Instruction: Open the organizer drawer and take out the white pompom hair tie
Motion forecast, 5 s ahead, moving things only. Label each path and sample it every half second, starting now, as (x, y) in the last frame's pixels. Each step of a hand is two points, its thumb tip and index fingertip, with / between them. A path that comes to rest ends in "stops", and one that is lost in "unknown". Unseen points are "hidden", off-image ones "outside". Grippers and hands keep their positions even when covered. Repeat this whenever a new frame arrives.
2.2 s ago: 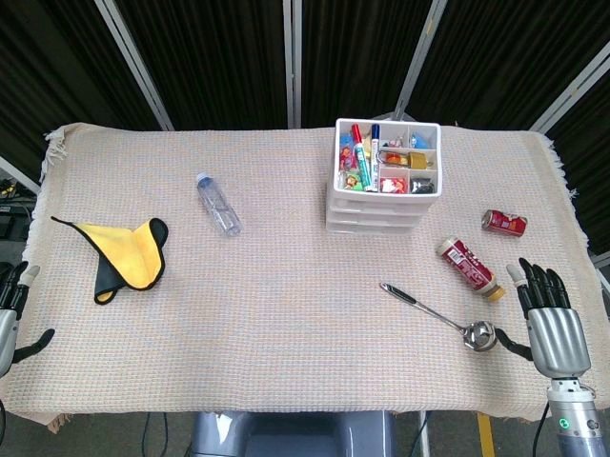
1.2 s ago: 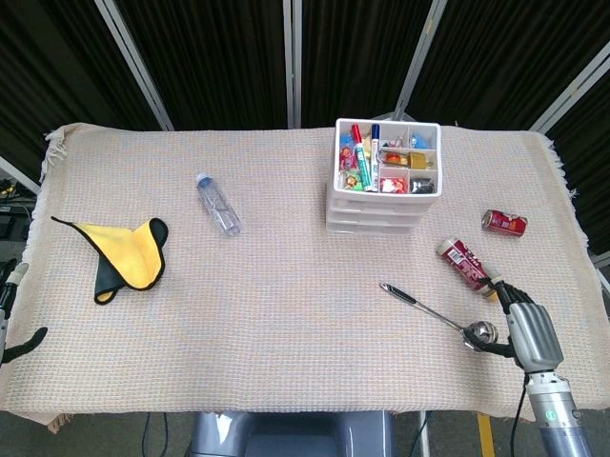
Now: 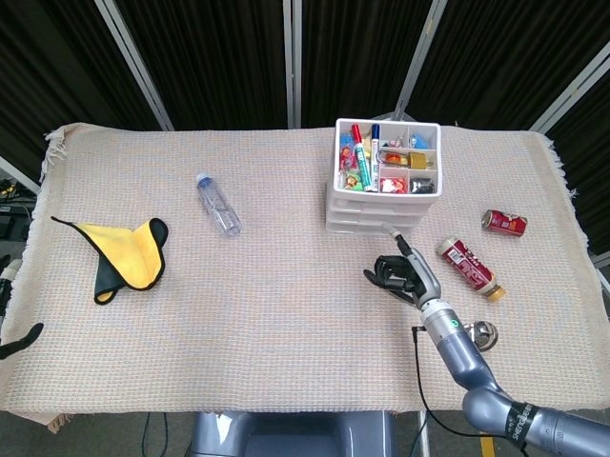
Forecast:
clear plastic drawer: (383, 182) (383, 182) (383, 182) (383, 181) (381, 182) (377, 188) (371, 199) (361, 219) (360, 225) stops
right robot hand: (364, 270)/(384, 225) (356, 264)/(377, 221) (354, 255)/(374, 214) (352, 247)/(371, 208) (347, 244)/(368, 210) (343, 245)/(368, 218) (338, 257)/(358, 227) (332, 284)/(339, 244) (338, 317)/(339, 269) (354, 326)/(357, 265) (372, 311)/(378, 253)

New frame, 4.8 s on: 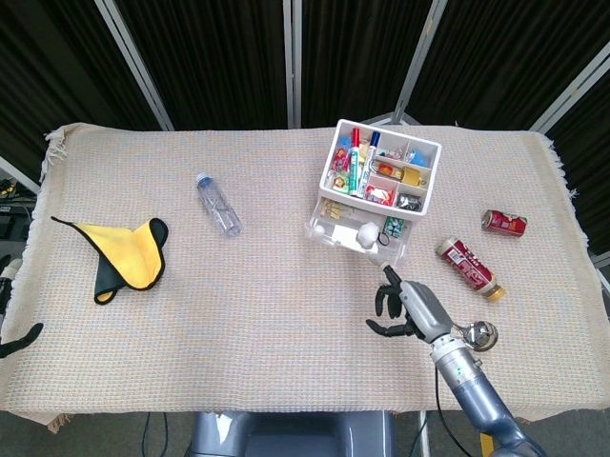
clear plastic drawer: (360, 225) (362, 223) (361, 224) (358, 232) stops
white pompom hair tie: (370, 234) (370, 236) (370, 238) (368, 247) stops
small white ball: (318, 230) (322, 228) (343, 229) (347, 237) (345, 250) (348, 243) (348, 252) stops
small green trinket: (394, 226) (393, 227) (392, 230) (390, 238) (387, 244) (389, 242) (389, 242) (388, 243) hidden hidden hidden
right robot hand: (367, 321)/(370, 257) (378, 299)/(387, 248) (381, 293)/(391, 248) (379, 300)/(388, 259) (377, 310)/(385, 267) (374, 315)/(386, 266) (371, 305)/(372, 243) (378, 268)/(379, 222) (370, 262)/(367, 223) (365, 258)/(359, 227) (368, 259)/(360, 224)

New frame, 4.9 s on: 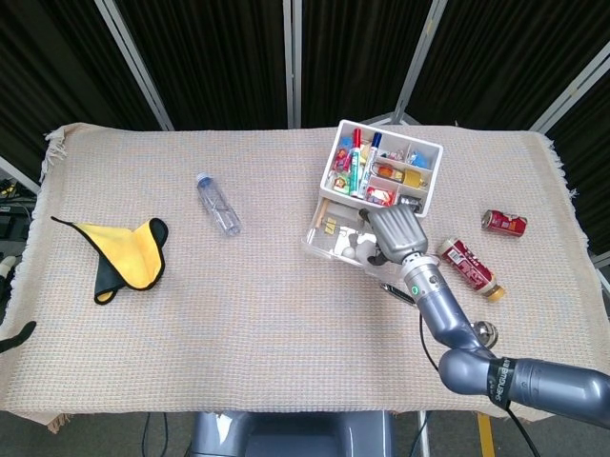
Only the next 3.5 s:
white pompom hair tie: (366, 251) (365, 251) (363, 251) (359, 248) (366, 247) (378, 289) (360, 327) (325, 341)
right robot hand: (369, 259)/(361, 223) (367, 261)/(357, 230) (362, 259)/(353, 235) (356, 252)/(352, 234) (363, 254)/(360, 232) (377, 300)/(371, 278) (380, 321)/(367, 285) (412, 317)/(403, 263)

